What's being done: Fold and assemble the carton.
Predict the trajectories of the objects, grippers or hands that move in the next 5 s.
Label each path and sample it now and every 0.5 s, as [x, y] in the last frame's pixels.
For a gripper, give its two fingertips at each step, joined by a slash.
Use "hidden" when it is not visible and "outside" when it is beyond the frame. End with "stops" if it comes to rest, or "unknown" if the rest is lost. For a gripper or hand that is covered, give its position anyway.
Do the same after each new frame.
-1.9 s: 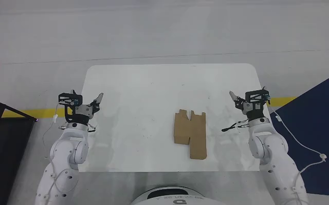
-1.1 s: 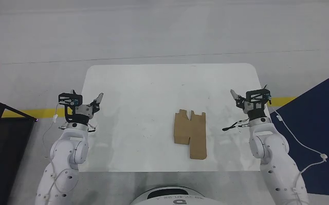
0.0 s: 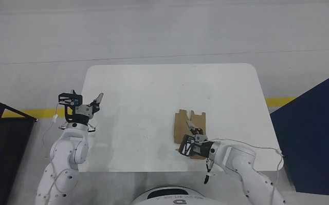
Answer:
brown cardboard carton: [191, 132] [194, 133] [198, 129] [202, 122] [205, 110] [208, 98] [216, 85] [231, 69] [189, 80] [169, 83] [180, 81]
robot's right gripper: [176, 151]/[188, 120] [194, 147]/[206, 121] [204, 139]/[218, 117] [212, 135]/[219, 122] [211, 133]/[217, 119] [213, 109]/[213, 109] [226, 93]/[226, 93] [253, 69]/[253, 69] [210, 77]/[211, 77] [171, 81]/[171, 81] [178, 76]/[178, 76]

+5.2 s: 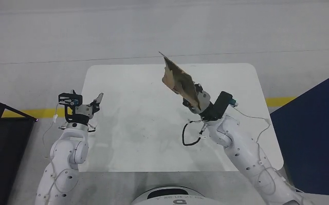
brown cardboard carton: [181, 83] [207, 67] [172, 72] [171, 72] [170, 73] [168, 74] [164, 75] [162, 72] [157, 68] [151, 64] [151, 66]
robot's left gripper: [73, 91]/[107, 96] [73, 91]/[107, 96] [73, 91]/[107, 96] [73, 91]/[107, 96] [82, 83]/[117, 94] [110, 76]/[146, 98] [131, 74]/[163, 95] [137, 72]/[168, 93] [116, 63]/[153, 80] [101, 58]/[140, 72] [104, 60]/[140, 73]
robot's right gripper: [178, 80]/[178, 79] [177, 86]/[177, 85] [168, 79]/[168, 79] [176, 76]/[177, 76] [180, 77]/[180, 77] [166, 84]/[167, 84] [159, 89]/[159, 89] [158, 88]/[158, 88] [158, 85]/[158, 85] [156, 84]/[156, 84] [157, 87]/[157, 87]

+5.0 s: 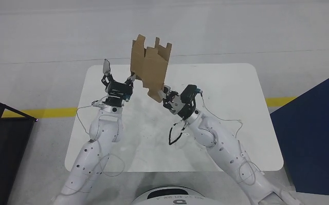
brown cardboard carton: [151, 66] [155, 66] [162, 72] [164, 72] [167, 73] [166, 73] [164, 74] [160, 72] [156, 71] [154, 71] [153, 72]
robot's left gripper: [104, 60]/[140, 73] [108, 65]/[143, 78] [112, 78]/[147, 94] [135, 81]/[162, 93] [145, 83]/[164, 97] [152, 84]/[171, 95] [145, 81]/[167, 88] [121, 72]/[150, 77] [129, 74]/[154, 81] [143, 83]/[164, 87] [146, 78]/[157, 80]
robot's right gripper: [157, 87]/[157, 87] [161, 88]/[161, 87] [166, 86]/[166, 86] [167, 85]/[167, 85] [169, 85]/[169, 85] [167, 86]/[168, 86] [167, 88]/[167, 88] [164, 88]/[165, 88] [163, 89]/[163, 89] stops

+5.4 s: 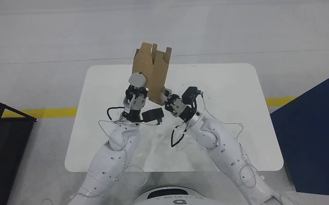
brown cardboard carton: [152, 72] [145, 77] [139, 82] [140, 91] [153, 106] [151, 106] [147, 112] [147, 107] [142, 104] [148, 102] [155, 102]
robot's left gripper: [141, 73]/[145, 73] [132, 68]/[137, 69] [140, 74]/[142, 77] [138, 79]/[140, 83] [159, 103]/[160, 105] [164, 113]/[163, 115] [155, 118]/[155, 120] [154, 105]/[154, 108] [141, 103]/[143, 108] [152, 99]/[155, 104] [154, 96]/[157, 101]
robot's right gripper: [159, 91]/[159, 91] [153, 103]/[166, 88] [174, 101]/[192, 84] [175, 101]/[194, 84] [189, 97]/[210, 82] [193, 95]/[214, 82] [175, 115]/[189, 92] [164, 132]/[172, 102] [188, 100]/[205, 85] [176, 99]/[194, 80] [170, 105]/[185, 82]

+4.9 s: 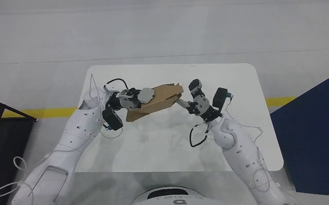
brown cardboard carton: [155, 101] [154, 103] [153, 105] [153, 107] [156, 108] [157, 109] [158, 111] [158, 113] [158, 114] [157, 116] [157, 113]
robot's left gripper: [154, 96]/[157, 101] [155, 98]/[158, 103] [155, 101]/[157, 106] [156, 98]/[159, 103] [157, 99]/[159, 104] [157, 99]/[160, 104] [159, 102]/[162, 107] [159, 103]/[161, 108] [158, 104]/[161, 110] stops
robot's right gripper: [176, 101]/[191, 80] [184, 96]/[197, 77] [181, 98]/[190, 78] [167, 111]/[176, 85] [169, 108]/[182, 83] [189, 101]/[202, 78] [176, 108]/[188, 82] [170, 111]/[181, 86] [184, 100]/[198, 79] [169, 102]/[186, 80] [172, 103]/[189, 81]

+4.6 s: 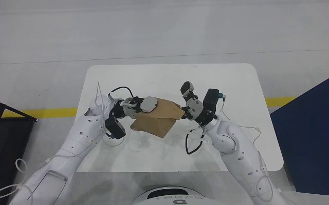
brown cardboard carton: [157, 116] [157, 112] [156, 107] [165, 108] [167, 109] [164, 109] [158, 108] [151, 105] [147, 101] [142, 98] [142, 97]
robot's left gripper: [157, 105]/[160, 110] [154, 102]/[157, 108] [154, 95]/[157, 101] [163, 94]/[166, 100] [165, 95]/[169, 101] [161, 95]/[164, 101] [157, 95]/[161, 101] [146, 91]/[151, 96] [131, 88]/[136, 91] [136, 88]/[141, 92] [138, 89]/[143, 92]
robot's right gripper: [166, 107]/[182, 83] [174, 104]/[190, 81] [186, 97]/[203, 78] [196, 96]/[222, 74] [177, 99]/[202, 75] [180, 102]/[204, 72] [159, 109]/[182, 71] [157, 92]/[170, 71] [158, 87]/[173, 69] [178, 67]/[176, 75] [175, 69]/[167, 86]

